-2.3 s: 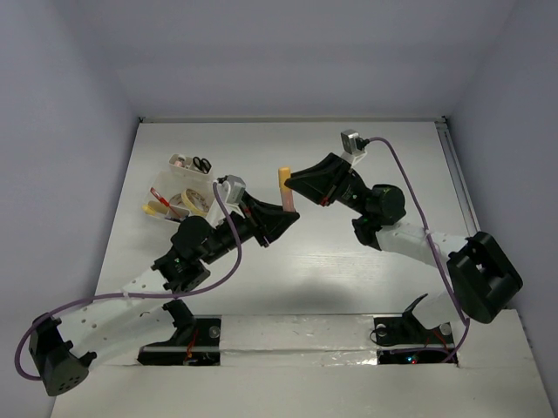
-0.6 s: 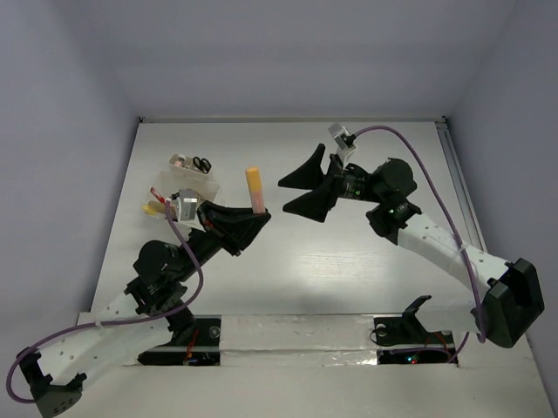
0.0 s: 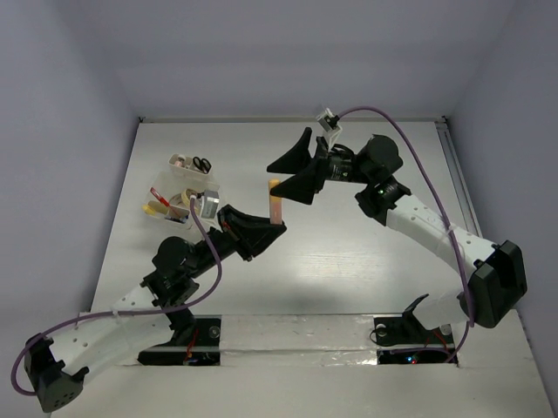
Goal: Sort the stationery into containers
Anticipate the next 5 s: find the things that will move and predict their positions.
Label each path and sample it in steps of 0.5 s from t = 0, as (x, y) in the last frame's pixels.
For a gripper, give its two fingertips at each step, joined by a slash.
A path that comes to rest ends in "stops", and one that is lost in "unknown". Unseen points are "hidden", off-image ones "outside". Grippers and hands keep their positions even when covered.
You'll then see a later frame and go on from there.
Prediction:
orange highlighter: (276, 203) (276, 201) (276, 200) (276, 201) (281, 215) (280, 218) (279, 226) (271, 235) (262, 243) (254, 233) (247, 218)
robot's left gripper: (283, 221)/(284, 224) (284, 219)/(285, 222) (283, 219)/(285, 221) (278, 216)/(280, 218) (284, 231)/(286, 234) (283, 231)/(285, 234) (280, 238)/(282, 241) (267, 254)/(270, 257) (260, 256)/(262, 259) (261, 245)/(264, 248) (253, 229)/(257, 231)
robot's right gripper: (269, 188)/(267, 167) (269, 182)/(268, 178) (272, 188)/(271, 184) (271, 189)/(271, 185) (276, 206)/(275, 201) (274, 209)/(273, 204) (274, 219)/(274, 214) (262, 235)/(261, 231) (257, 236)/(257, 232) (250, 226)/(250, 222) (233, 212)/(233, 208)

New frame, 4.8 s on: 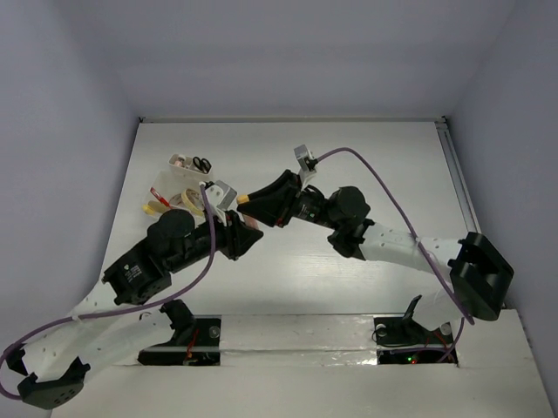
orange highlighter: (248, 215) (247, 224) (261, 239) (283, 259) (283, 249) (280, 237) (278, 233) (276, 232) (271, 226) (274, 221) (277, 223)
robot's left gripper: (257, 227)/(261, 230) (251, 233)/(255, 235) (246, 215)/(263, 227) (228, 193)/(242, 195) (251, 225)/(262, 227) (265, 232)/(271, 235) (274, 224)/(279, 227) (275, 223)/(278, 225) (270, 219)/(273, 220) (276, 213)/(278, 214) (269, 206)/(276, 209)
robot's right gripper: (235, 211)/(236, 206) (236, 217)/(236, 212) (250, 232)/(250, 229) (269, 249)/(270, 246) (269, 245)/(270, 241) (266, 223)/(267, 219) (265, 224)/(265, 221) (265, 222)/(265, 216) (282, 235)/(278, 218) (277, 238)/(276, 237) (278, 243)/(277, 241)

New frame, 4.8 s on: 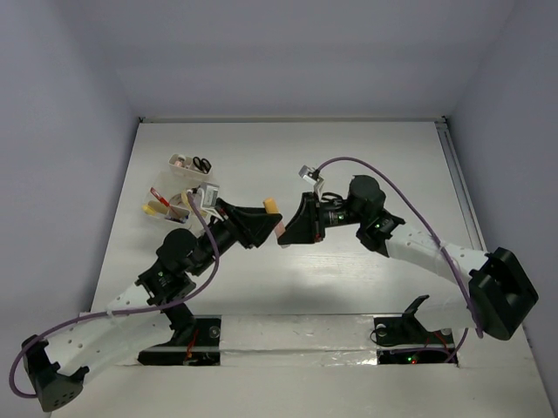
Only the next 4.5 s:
orange highlighter: (276, 223) (279, 224) (249, 199) hidden hidden hidden hidden hidden (162, 209) (162, 209)
robot's left gripper: (270, 208)/(279, 213) (274, 206)/(276, 207) (234, 181)/(238, 180) (137, 179)/(142, 175) (124, 177)/(128, 174) (131, 177)/(136, 175) (143, 181)/(147, 179) (134, 188)/(152, 176) (107, 160)/(141, 137) (142, 179)/(177, 177)
robot's right gripper: (277, 241)/(277, 240) (278, 243)/(278, 241) (287, 258)/(285, 243) (296, 258)/(301, 241) (301, 258)/(305, 238) (300, 261)/(303, 241) (301, 260)/(304, 240) (303, 258)/(307, 237) (320, 250)/(328, 224) (370, 201)/(392, 193)

